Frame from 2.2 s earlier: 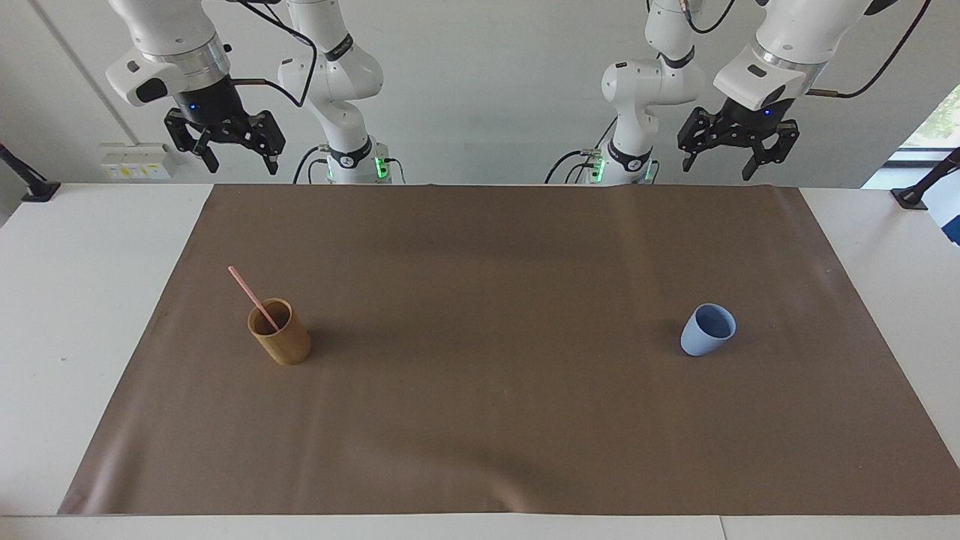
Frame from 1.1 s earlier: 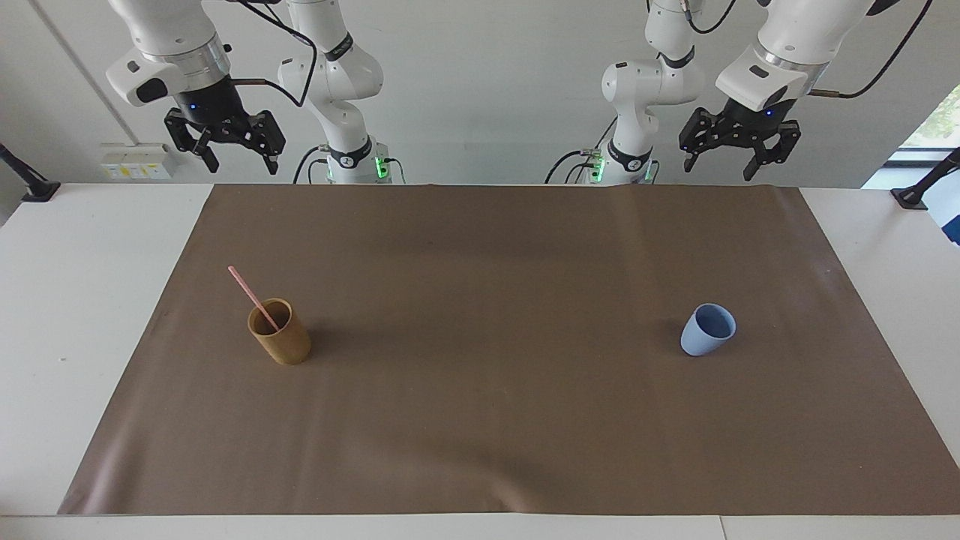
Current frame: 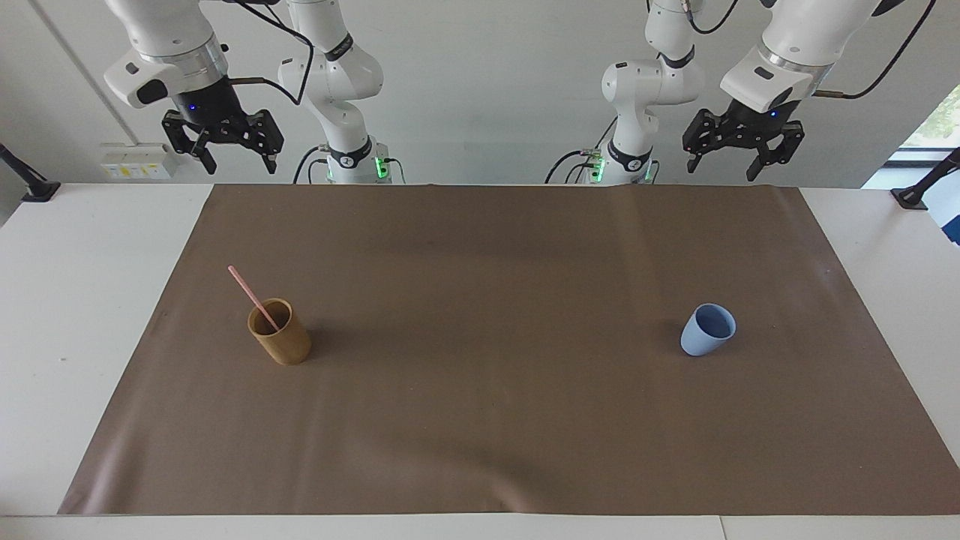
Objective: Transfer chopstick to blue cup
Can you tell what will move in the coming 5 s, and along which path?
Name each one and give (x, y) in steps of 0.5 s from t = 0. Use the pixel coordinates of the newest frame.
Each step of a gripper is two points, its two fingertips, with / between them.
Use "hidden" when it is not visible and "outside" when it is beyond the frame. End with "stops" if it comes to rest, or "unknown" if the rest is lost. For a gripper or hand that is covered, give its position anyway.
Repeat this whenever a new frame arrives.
pink chopstick: (262, 310) (262, 310) (262, 310) (262, 310) (262, 310) (262, 310) (262, 310) (264, 307) (265, 304) (260, 291) (242, 252)
blue cup: (708, 330) (708, 330) (708, 330) (708, 330) (708, 330) (708, 330) (708, 330) (707, 329) (698, 328) (648, 319) (593, 304)
robot's left gripper: (694, 169)/(749, 176) (696, 170)/(751, 177) (717, 192)/(774, 197) (734, 261)/(785, 262) (726, 310)/(771, 310) (717, 331)/(759, 330) (706, 329)/(746, 328) (716, 331)/(729, 331) (718, 332)/(720, 332) (659, 325)/(661, 325) (608, 307)/(610, 307)
robot's right gripper: (215, 170)/(271, 170) (209, 171)/(266, 169) (207, 174)/(264, 167) (193, 181)/(249, 163) (201, 220)/(248, 194) (227, 272)/(267, 243) (218, 282)/(252, 255) (229, 277)/(245, 263) (236, 271)/(238, 269) (226, 254)/(228, 251) (207, 211)/(210, 209)

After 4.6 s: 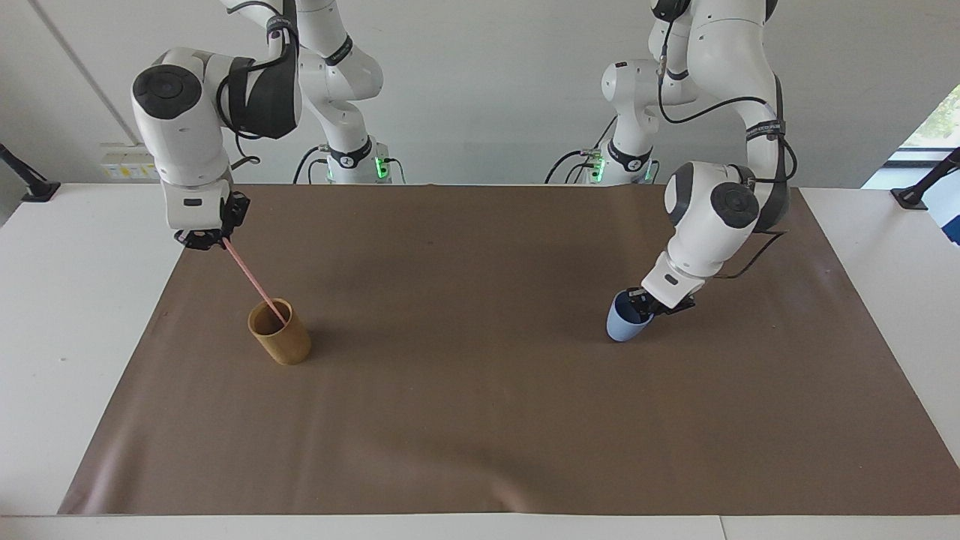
pink chopstick: (258, 287) (239, 241) (230, 203) (248, 187) (285, 190) (332, 188) (383, 182) (436, 189) (488, 203) (513, 216) (507, 235)
blue cup: (630, 315) (580, 299) (535, 283) (508, 273) stops
robot's left gripper: (643, 319)/(645, 320) (594, 302)/(596, 302) (550, 285)/(552, 285) (520, 272)/(522, 272) (512, 273)/(528, 272) (515, 255)/(556, 251) (625, 228)/(675, 230) (680, 194)/(735, 199) (681, 186)/(737, 191) (687, 192)/(744, 196) (689, 200)/(745, 204)
robot's right gripper: (222, 246)/(224, 244) (201, 196)/(204, 194) (191, 153)/(194, 152) (219, 135)/(222, 133) (263, 141)/(266, 139) (313, 142)/(316, 141) (379, 129)/(382, 128) (435, 137)/(438, 137) (499, 157)/(501, 157) (523, 172)/(525, 173) (518, 195)/(520, 196)

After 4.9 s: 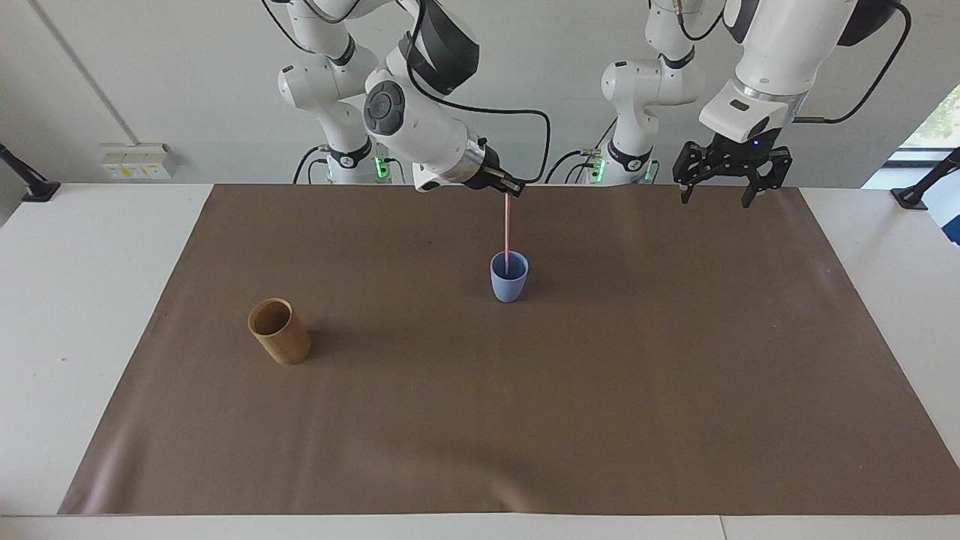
pink chopstick: (507, 234) (510, 247) (514, 250) stops
robot's right gripper: (518, 192)/(520, 193) (521, 208)/(523, 209) (514, 208)/(532, 219) (472, 217)/(510, 228) (401, 243)/(448, 246) (316, 215)/(368, 218) (256, 184)/(310, 191) (213, 158)/(268, 163) (220, 167)/(274, 173) stops

